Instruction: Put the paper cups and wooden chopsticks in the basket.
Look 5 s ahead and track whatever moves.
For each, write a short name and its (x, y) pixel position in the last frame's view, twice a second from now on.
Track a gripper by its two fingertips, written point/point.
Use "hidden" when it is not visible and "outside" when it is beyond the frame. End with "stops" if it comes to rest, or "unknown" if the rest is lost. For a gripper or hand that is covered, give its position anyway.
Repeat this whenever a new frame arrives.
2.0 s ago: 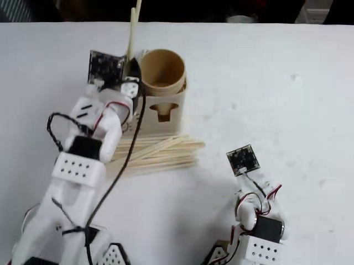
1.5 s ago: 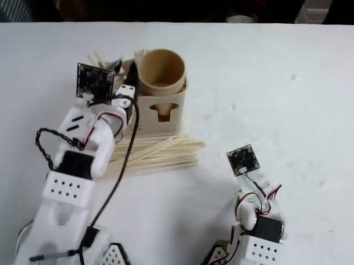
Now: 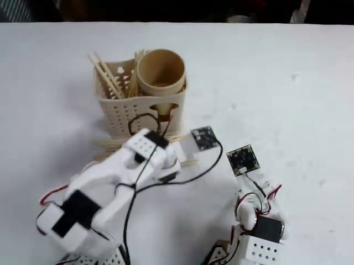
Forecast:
wooden chopstick: (146, 172) (146, 172) (147, 172) (145, 174) hidden hidden (111, 14) (110, 19) (109, 39) (108, 58) (107, 78)
left gripper: (150, 160)/(155, 172) (152, 163)/(156, 174) (153, 166)/(156, 174) (153, 170)/(155, 175) (147, 167)/(149, 173) (143, 148)/(146, 153) (106, 11)/(114, 13) (108, 17)/(114, 17) (118, 60)/(124, 63) (128, 102)/(135, 110) (138, 145)/(145, 156)

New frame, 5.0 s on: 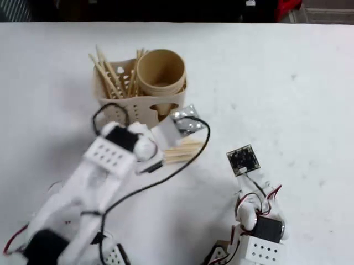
wooden chopstick: (137, 156) (137, 156) (140, 157) (141, 160) (141, 156) (141, 156) (141, 157) (138, 150) (125, 86) (112, 31) (107, 26)
left gripper: (138, 145)/(145, 156) (142, 148)/(147, 160) (143, 151)/(147, 160) (144, 155)/(147, 161) (138, 152)/(143, 163) (138, 151)/(144, 161) (139, 151)/(144, 161) (139, 147)/(141, 152) (123, 84)/(129, 88) (108, 29)/(117, 31) (103, 16)/(112, 16)

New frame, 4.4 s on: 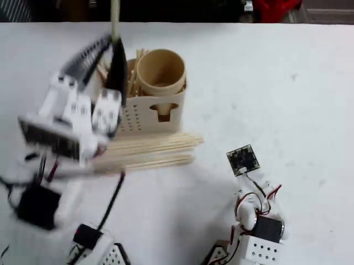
wooden chopstick: (115, 36) (105, 21) (114, 44) (114, 64) (114, 77) stops
wooden chopstick: hidden hidden (254, 55) (234, 71) (221, 81) (221, 81) (221, 81) (221, 81) (221, 81) (221, 81) (226, 83)
left gripper: (111, 35)/(119, 37) (102, 13)/(110, 14) (109, 26)/(121, 26) (108, 26)/(120, 26) (81, 47)/(94, 46) (54, 91)/(67, 89) (73, 110)/(85, 108) (80, 112)/(91, 110) (80, 112)/(91, 111) stops
right gripper: (239, 193)/(247, 190) (239, 193)/(247, 190) (239, 193)/(247, 190) (239, 193)/(247, 190) (239, 193)/(247, 190) (239, 193)/(247, 190) (238, 193)/(246, 190) (236, 193)/(243, 189) (236, 158)/(245, 154) (236, 124)/(247, 119) (240, 106)/(250, 101)

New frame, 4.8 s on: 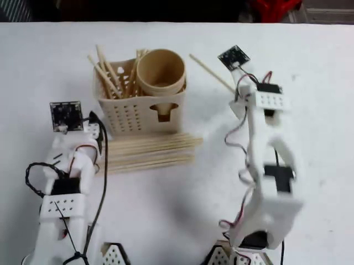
wooden chopstick: (221, 81) (233, 85) (241, 93) (237, 117) (234, 137) (234, 137) (235, 138) (242, 140) (219, 99) (157, 38) (120, 34)
left gripper: (81, 113)/(92, 112) (85, 114)/(96, 113) (88, 114)/(100, 114) stops
right gripper: (236, 104)/(248, 98) (246, 109)/(254, 105) (254, 117)/(260, 114) (254, 137)/(263, 133) (251, 152)/(264, 147) (239, 146)/(252, 141) (227, 140)/(240, 135) (238, 136)/(244, 135) (217, 107)/(224, 105) (153, 44)/(161, 40) (116, 35)/(124, 32)

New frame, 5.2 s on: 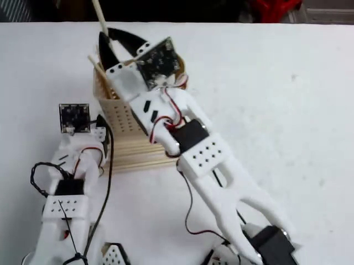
wooden chopstick: (106, 32) (102, 38) (105, 62) (107, 86) stops
left gripper: (88, 115)/(100, 115) (88, 115)/(100, 115) (88, 115)/(100, 115) (88, 115)/(100, 115) (85, 120)/(97, 120) (80, 138)/(92, 141) (82, 158)/(94, 165) (104, 155)/(115, 163) (123, 149)/(132, 159) (129, 147)/(138, 157) (135, 146)/(143, 156)
right gripper: (102, 31)/(108, 29) (99, 41)/(106, 37) (108, 47)/(115, 44) (149, 75)/(155, 72) (221, 131)/(227, 129) (254, 176)/(261, 174) (250, 193)/(257, 190) stops

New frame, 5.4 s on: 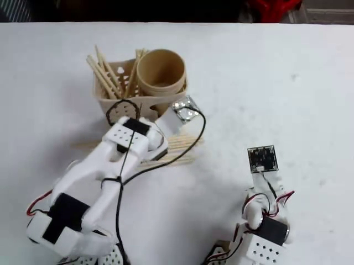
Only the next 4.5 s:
wooden chopstick: (143, 167) (143, 167) (143, 167) (143, 168) (144, 170) hidden hidden hidden (121, 99) (93, 7)
left gripper: (139, 146)/(147, 156) (141, 147)/(148, 157) (143, 154)/(150, 165) (144, 161)/(149, 171) (147, 165)/(150, 173) (149, 166)/(152, 173) (152, 166)/(154, 173) (150, 154)/(153, 160) (127, 86)/(136, 89) (90, 2)/(98, 4)

